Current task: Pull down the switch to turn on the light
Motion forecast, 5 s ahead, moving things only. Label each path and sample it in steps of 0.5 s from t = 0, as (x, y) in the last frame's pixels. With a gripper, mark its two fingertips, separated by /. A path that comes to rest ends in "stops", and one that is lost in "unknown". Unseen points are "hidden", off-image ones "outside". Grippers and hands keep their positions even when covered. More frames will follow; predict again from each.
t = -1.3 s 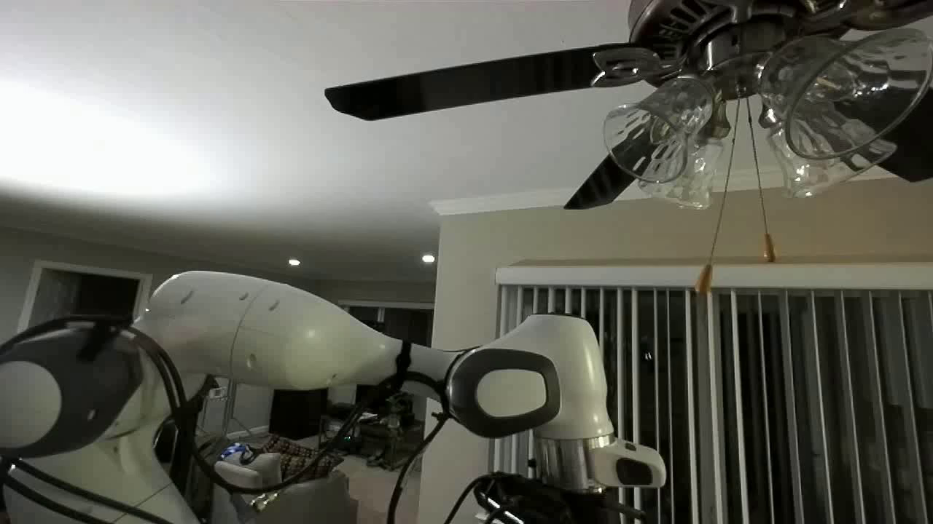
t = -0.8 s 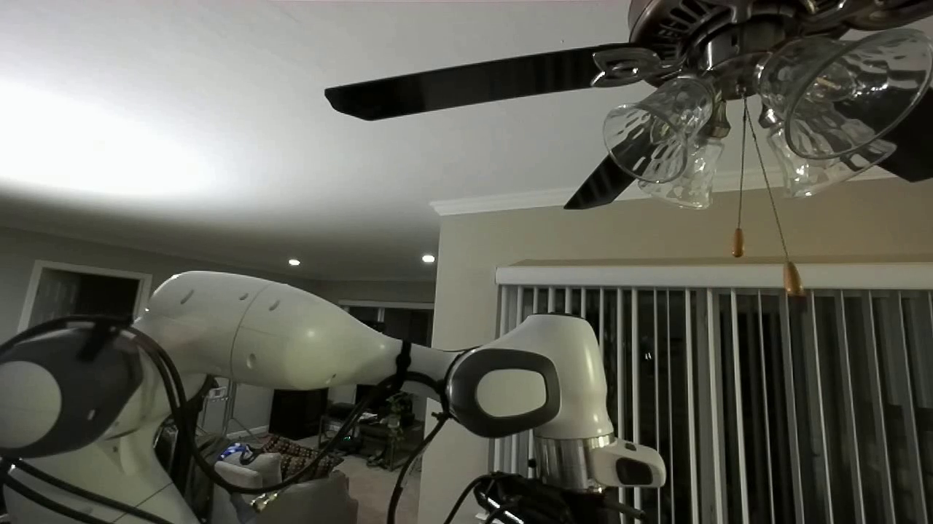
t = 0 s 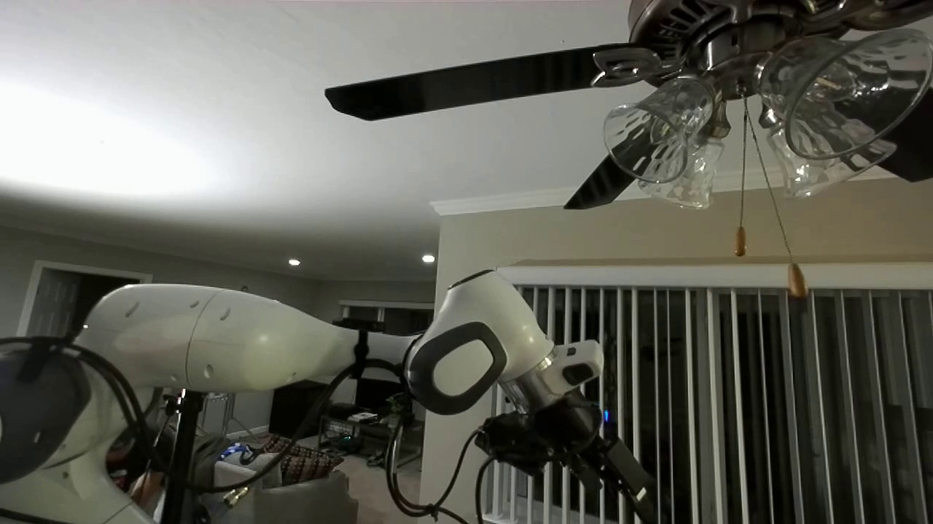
wooden knob of the long pull chain: (796, 281) (769, 280) (742, 279) (723, 278) (718, 279) (714, 279) (713, 279) (718, 280) (732, 282) (754, 282) (753, 282)
black robot gripper: (655, 520)/(634, 504) (649, 450)/(628, 441) (643, 381)/(622, 378) (644, 332)/(623, 334) (659, 323)/(637, 326) (680, 306)/(655, 311) (713, 273)/(683, 283) (744, 252)/(710, 266) (772, 259)/(735, 271) (790, 268)/(750, 279) (792, 271)/(753, 282)

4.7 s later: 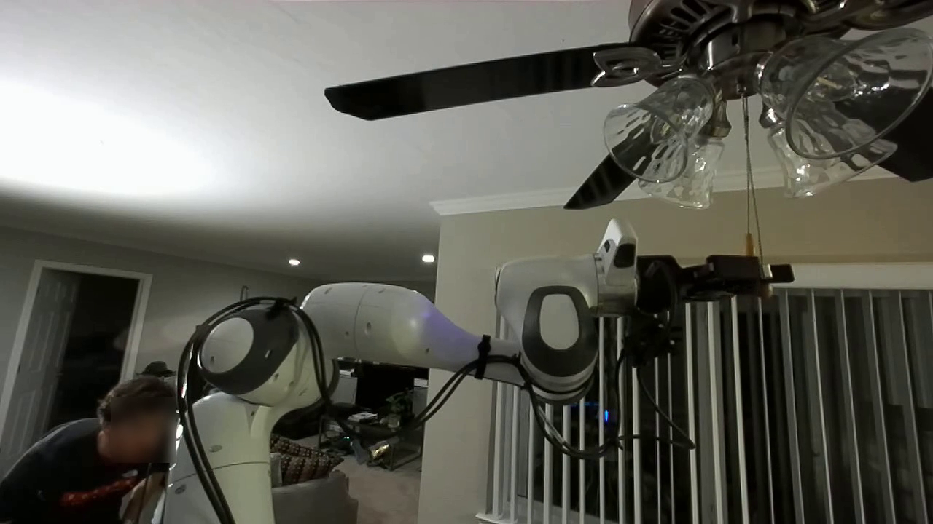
wooden knob of the long pull chain: (764, 282) (748, 282) (744, 282) (743, 281) (742, 281) (744, 283) (745, 288) (742, 291) (719, 282) (696, 273) (682, 268)
black robot gripper: (792, 272)/(752, 282) (793, 271)/(753, 281) (788, 273)/(758, 281) (782, 276)/(764, 282) (776, 279)/(769, 282) (778, 285)/(772, 286) (781, 289)/(775, 291) (786, 294)/(778, 296) (794, 302)/(774, 304) (802, 310)/(770, 312) (806, 314)/(768, 317)

